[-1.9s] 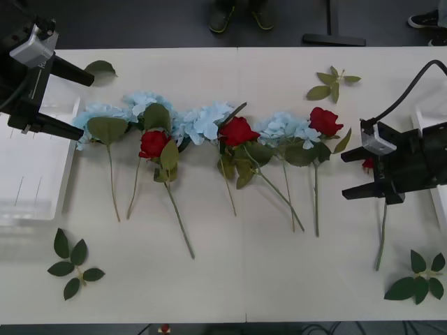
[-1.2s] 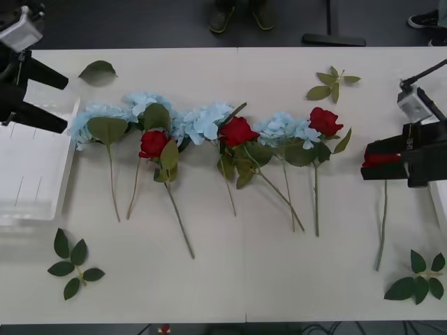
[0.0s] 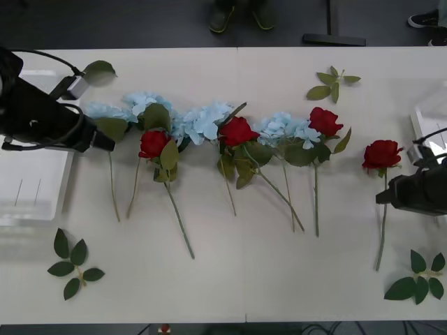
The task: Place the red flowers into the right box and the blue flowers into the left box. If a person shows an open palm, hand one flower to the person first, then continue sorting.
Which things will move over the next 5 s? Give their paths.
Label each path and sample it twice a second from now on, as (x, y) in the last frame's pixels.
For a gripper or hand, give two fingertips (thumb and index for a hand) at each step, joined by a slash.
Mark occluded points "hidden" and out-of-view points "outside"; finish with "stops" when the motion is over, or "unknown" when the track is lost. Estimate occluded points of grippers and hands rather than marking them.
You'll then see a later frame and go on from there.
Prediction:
red rose with bare stem: (383, 178) (383, 178) (383, 178) (384, 178) (413, 140) (441, 101) hidden hidden hidden hidden hidden
blue hydrangea: (104, 135) (104, 135) (104, 135) (104, 135) (105, 135) (104, 136) (101, 134) (72, 104) (9, 90) (6, 110) (12, 122)
robot's left gripper: (110, 146)/(77, 144) (115, 158)/(80, 158) (121, 150)/(84, 153) (117, 159)/(80, 163) (126, 162)/(93, 165) (106, 163)/(104, 163) (105, 166)/(104, 166) (77, 136)/(77, 136) outside outside outside
robot's right gripper: (380, 200)/(407, 205) (372, 204)/(397, 210) (377, 209)/(390, 212) (387, 210)/(387, 210) (406, 177)/(407, 178) outside outside outside outside (434, 142)/outside (381, 153)/(417, 160)

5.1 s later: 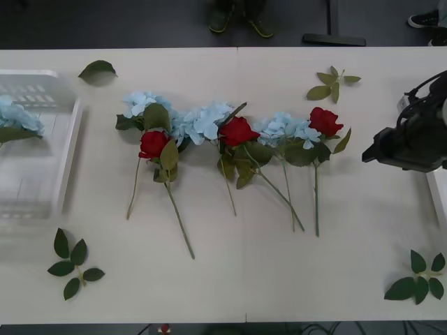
red rose with leaves: (324, 148) (324, 148) (324, 148) (324, 148) (326, 145) (326, 102) (326, 49) (301, 14) (281, 10) (266, 6) hidden
human hand: outside outside outside (212, 2)/(230, 5) (175, 49)/(213, 79) (186, 66)/(224, 100) (211, 73)/(243, 104) (256, 50)/(267, 91) (270, 31)/(295, 12) (265, 8)/(272, 3) outside
robot's left gripper: outside (29, 142)/outside (76, 140)/(32, 128) (127, 148)/(87, 136) (140, 163)/(103, 152) (149, 174)/(114, 164) stops
robot's right gripper: (368, 158)/(403, 165) (317, 171)/(348, 179) (302, 170)/(331, 176) (311, 173)/(320, 175) (314, 173)/(315, 173) (371, 97)/(372, 97) (346, 5)/(346, 5) outside outside outside outside

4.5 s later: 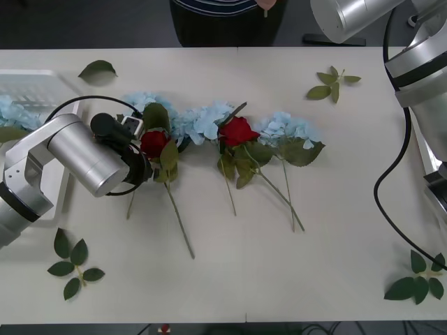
blue hydrangea: (145, 126) (145, 126) (145, 126) (145, 126) (145, 126) (146, 126) (147, 126) (145, 121) (89, 104) (20, 93) (14, 103)
blue hydrangea: (286, 147) (286, 147) (286, 147) (286, 147) (286, 147) (286, 147) (286, 147) (286, 147) (286, 147) (287, 144) (291, 136)
robot's left gripper: (149, 172)/(114, 161) (149, 172)/(114, 161) (149, 172)/(114, 161) (149, 172)/(114, 161) (148, 172)/(112, 164) (165, 167)/(130, 161) (152, 167)/(143, 165) (145, 164)/(145, 164) (83, 133)/(83, 133) outside outside
robot's right gripper: outside outside outside (289, 27)/(332, 26) (312, 112)/(349, 119) (285, 178)/(322, 175) (270, 178)/(306, 175) (272, 180)/(307, 179) (275, 186)/(310, 185) (275, 188)/(303, 187) (289, 185)/(289, 185)

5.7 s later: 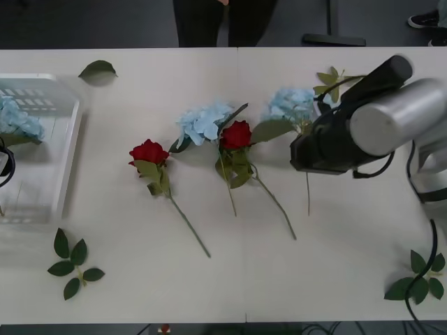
blue hydrangea: (297, 126) (311, 81) (325, 37) hidden hidden hidden hidden hidden hidden hidden hidden
human hand: (221, 1)/(226, 4) (200, 32)/(229, 44) (179, 63)/(231, 83) (224, 46)/(262, 73) (262, 12)/(278, 14) outside outside outside outside outside outside
robot's left gripper: outside outside outside outside outside outside outside outside outside (5, 163)/outside (8, 171)/outside
robot's right gripper: (301, 164)/(301, 164) (360, 128)/(360, 128) (334, 12)/(335, 12) outside outside outside outside outside outside (267, 55)/(310, 54) (258, 164)/(297, 155)

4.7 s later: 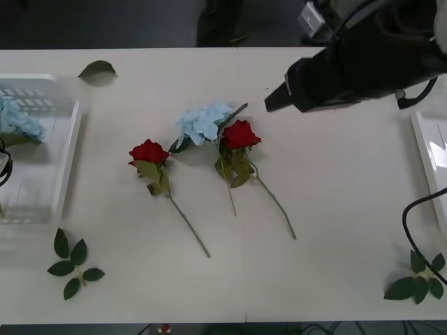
red rose with leaves: (246, 162) (246, 162) (246, 162) (246, 162) (246, 162) (258, 161) (351, 129) (444, 98) hidden hidden hidden
red rose with leaves: (160, 178) (160, 178) (160, 178) (160, 178) (160, 178) (160, 178) (160, 178) (160, 178) (155, 181) (149, 178) (153, 158)
robot's left gripper: (6, 163)/outside (19, 176)/outside (82, 163)/(40, 178) (145, 163)/(109, 184) (175, 173)/(139, 190) (179, 177)/(145, 192) (174, 173)/(139, 187) (171, 184)/(136, 194) (161, 189)/(147, 192) (155, 191)/(154, 191) (134, 158)/(134, 158)
robot's right gripper: (271, 107)/(311, 103) (247, 186)/(285, 175) (248, 184)/(282, 177) (247, 193)/(279, 184) (256, 189)/(272, 183) (265, 185)/(265, 185) (327, 162)/(328, 162) outside outside outside outside

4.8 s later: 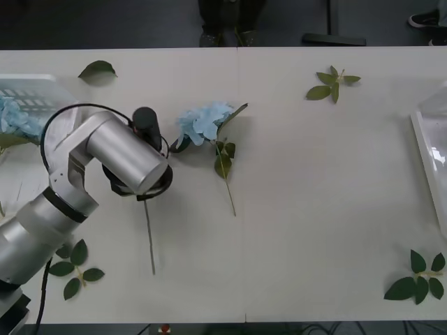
red rose with leaves: (144, 172) (167, 139) (209, 113) (263, 91) (281, 72) (280, 68) (280, 67) (280, 65) (287, 61) (329, 53) (394, 48)
human hand: outside outside outside outside outside outside (206, 26)/(232, 37) (165, 72)/(204, 100) (183, 91)/(221, 112) (183, 74)/(226, 96) (181, 59)/(220, 86)
robot's left gripper: (148, 183)/(147, 183) (146, 148)/(145, 148) (211, 123)/(211, 123) (282, 107)/(282, 107) (290, 97)/(290, 97) (290, 94)/(289, 94) (291, 92)/(291, 92) (291, 91)/(291, 91) (292, 89)/(292, 89) (302, 86)/(284, 88) (320, 85)/(270, 89)
robot's right gripper: outside outside outside outside (429, 176)/(435, 160) (334, 194)/(344, 176) (256, 174)/(273, 162) (257, 164)/(264, 160) (259, 160)/(259, 160) (298, 137)/(299, 137) (339, 98)/(339, 98)

